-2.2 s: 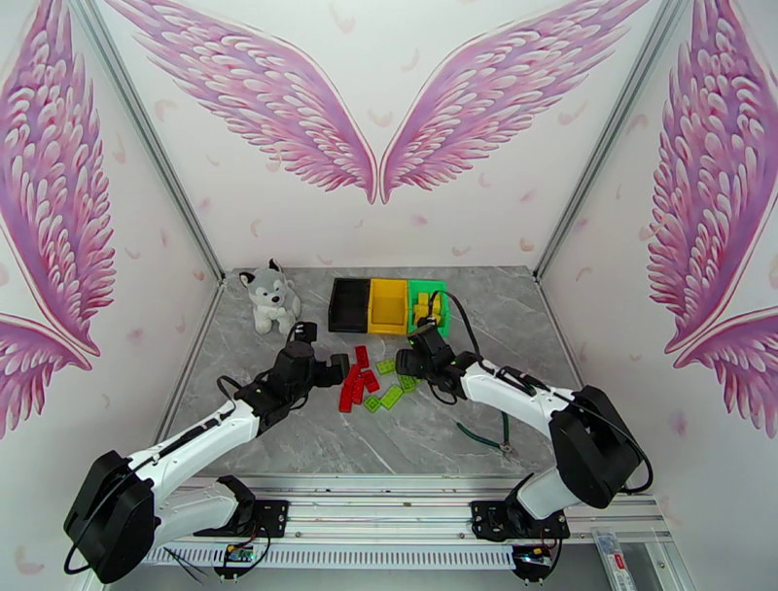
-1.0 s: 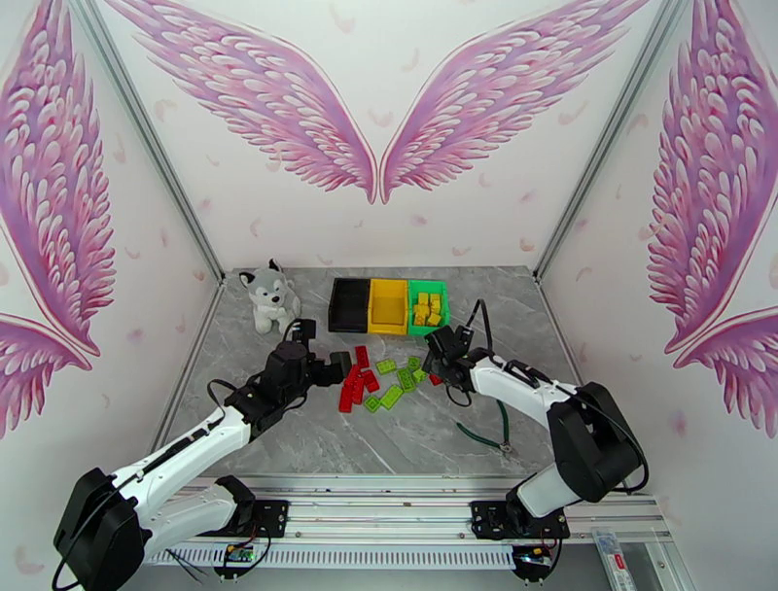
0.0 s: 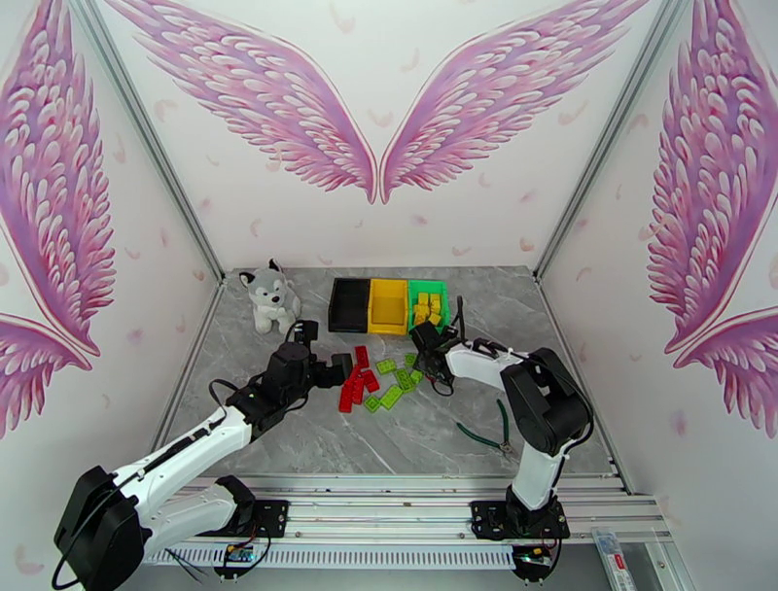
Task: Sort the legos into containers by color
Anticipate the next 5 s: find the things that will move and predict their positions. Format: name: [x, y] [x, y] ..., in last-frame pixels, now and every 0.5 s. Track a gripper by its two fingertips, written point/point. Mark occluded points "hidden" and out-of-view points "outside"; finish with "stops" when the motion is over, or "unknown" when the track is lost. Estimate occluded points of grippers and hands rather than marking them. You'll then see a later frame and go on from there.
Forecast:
red lego brick: [434, 377] hidden hidden hidden hidden hidden hidden [351, 303] stops
left gripper: [348, 357]/[340, 376] [342, 354]/[336, 372] [336, 351]/[331, 368] [330, 349]/[327, 366] [327, 348]/[323, 365] [323, 347]/[320, 364] [325, 349]/[321, 366] stops
right gripper: [423, 371]/[435, 378] [398, 352]/[408, 361] [373, 333]/[380, 344] [355, 319]/[361, 331] [348, 312]/[355, 325] [342, 307]/[351, 321] [348, 330]/[356, 344] [346, 346]/[358, 357] [349, 354]/[365, 358] stops

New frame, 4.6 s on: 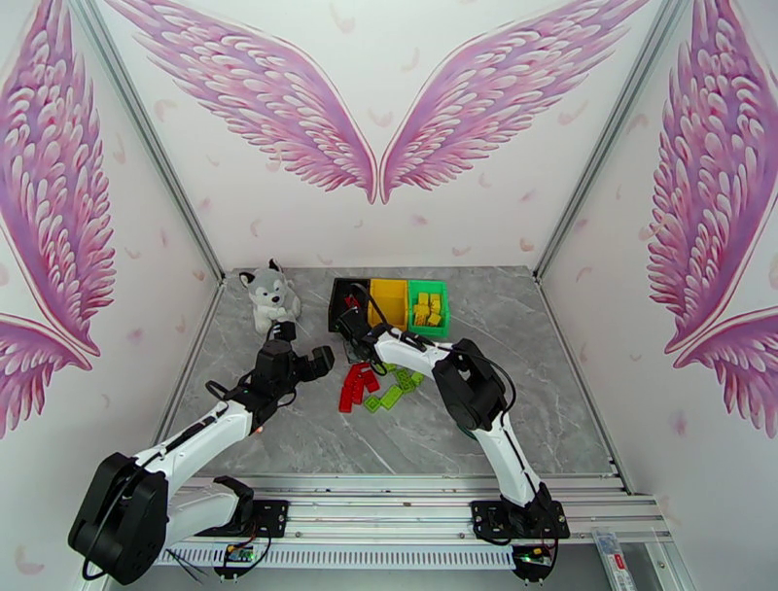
red lego brick: [362, 356] [362, 356] [363, 354] [360, 340] [355, 318] stops
left gripper: [328, 350]/[323, 367] [329, 351]/[325, 367] [331, 350]/[326, 366] [332, 349]/[327, 367] [332, 350]/[326, 369] [334, 351]/[328, 370] [344, 355]/[338, 373] [358, 362]/[351, 379] [368, 367]/[362, 383] [362, 368]/[358, 383] [357, 367]/[353, 382]
right gripper: [351, 355]/[366, 359] [353, 355]/[366, 359] [354, 353]/[368, 357] [350, 330]/[362, 337] [343, 293]/[351, 306] [351, 303]/[357, 318] [365, 327]/[370, 344] [380, 354]/[385, 372] [392, 374]/[395, 392] [386, 365]/[390, 383] [377, 353]/[381, 370]

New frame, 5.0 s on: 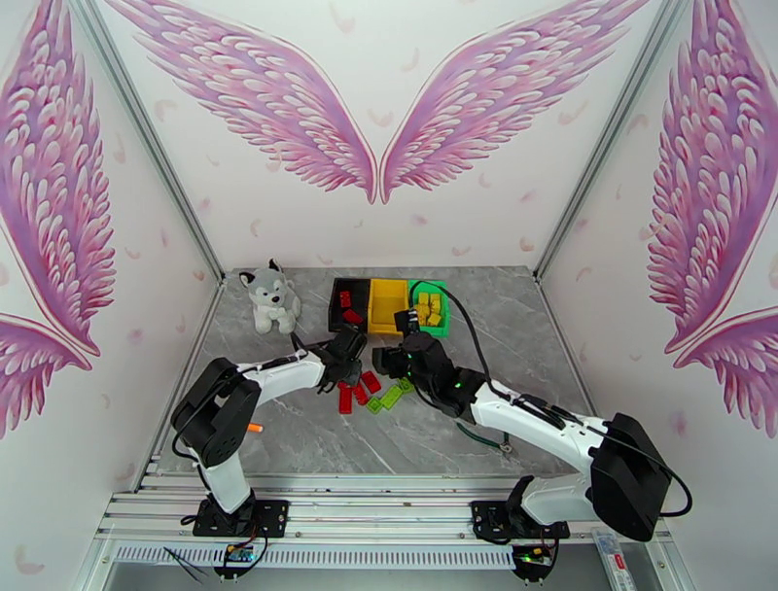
red lego brick: [348, 377] hidden [346, 311] stops
left gripper: [357, 367]/[353, 382] [344, 330]/[343, 344] [356, 278]/[354, 294] [354, 324]/[350, 342] [351, 370]/[346, 389] [354, 385]/[354, 403] [356, 401]/[361, 416] [345, 391]/[349, 406] [334, 381]/[337, 396] [329, 362]/[330, 376] [348, 311]/[346, 325]

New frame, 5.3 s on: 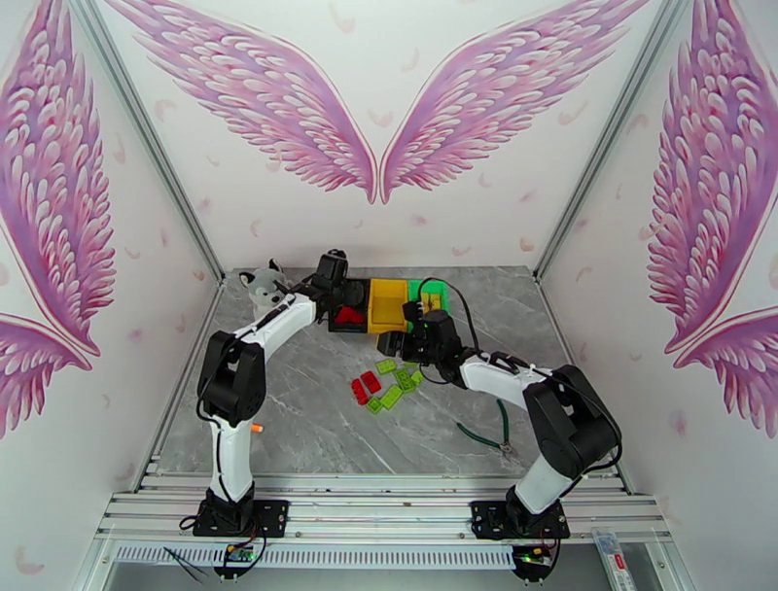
red lego brick: [360, 392] [360, 392] [360, 392] hidden hidden hidden hidden [327, 347] hidden hidden [351, 304]
left gripper: [360, 286]/[357, 300] [363, 305]/[360, 323] [354, 364]/[350, 382] [362, 382]/[363, 399] [364, 388]/[366, 405] [362, 388]/[363, 403] [347, 376]/[348, 391] [331, 345]/[332, 360] [348, 317]/[347, 331] [362, 300]/[359, 315] [364, 346]/[361, 364]

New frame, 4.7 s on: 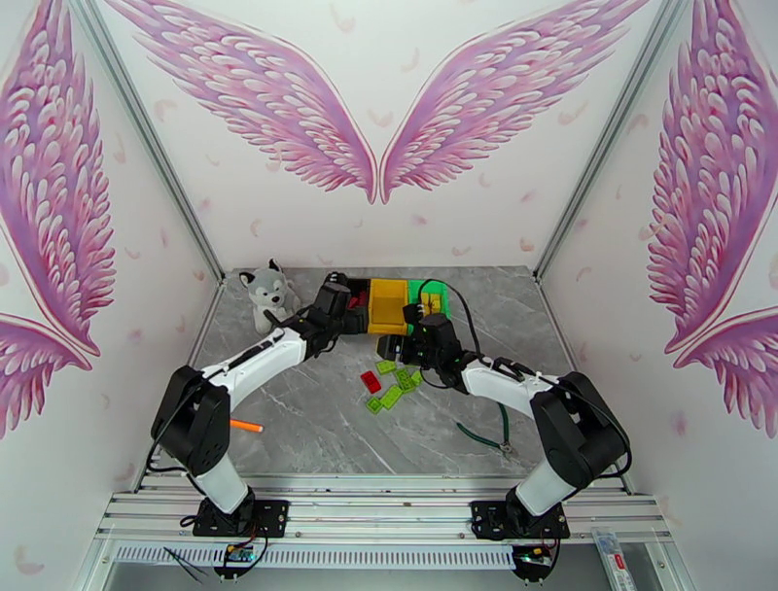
red lego brick: [371, 382] [371, 382] [371, 382] hidden hidden hidden hidden hidden hidden [357, 311] [357, 311]
left gripper: [363, 311]/[360, 328] [365, 370]/[361, 388] [379, 390]/[377, 410] [381, 381]/[381, 399] [376, 376]/[375, 392] [371, 372]/[370, 387] [366, 368]/[365, 383] [366, 358]/[364, 373] [368, 346]/[364, 363] [369, 334]/[365, 352] [371, 375]/[362, 394]

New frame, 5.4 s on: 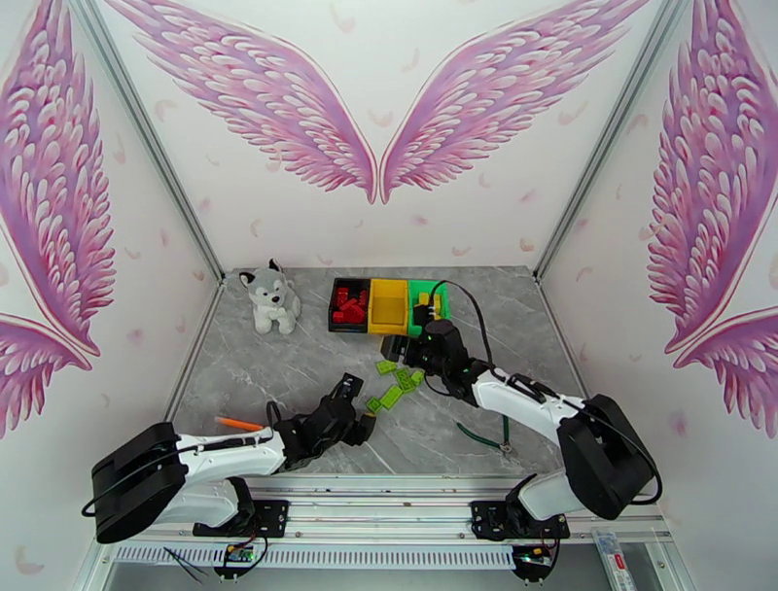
square green lego brick: [374, 405] hidden hidden hidden [367, 355] hidden hidden [381, 316] stops
left gripper: [372, 418]/[360, 438] [374, 413]/[365, 431] [377, 407]/[371, 425] [374, 403]/[370, 420] [372, 356]/[367, 373] [395, 310]/[389, 325] [402, 313]/[395, 329] [393, 350]/[384, 366] [391, 377]/[382, 393] [392, 400]/[382, 417] [393, 418]/[382, 435]
right gripper: [385, 340]/[389, 359] [403, 347]/[406, 365] [420, 354]/[422, 372] [421, 359]/[423, 377] [404, 345]/[407, 362] [407, 338]/[408, 355] [407, 336]/[408, 354] [408, 339]/[409, 357] [405, 341]/[407, 359] [402, 343]/[405, 362] [399, 344]/[402, 364]

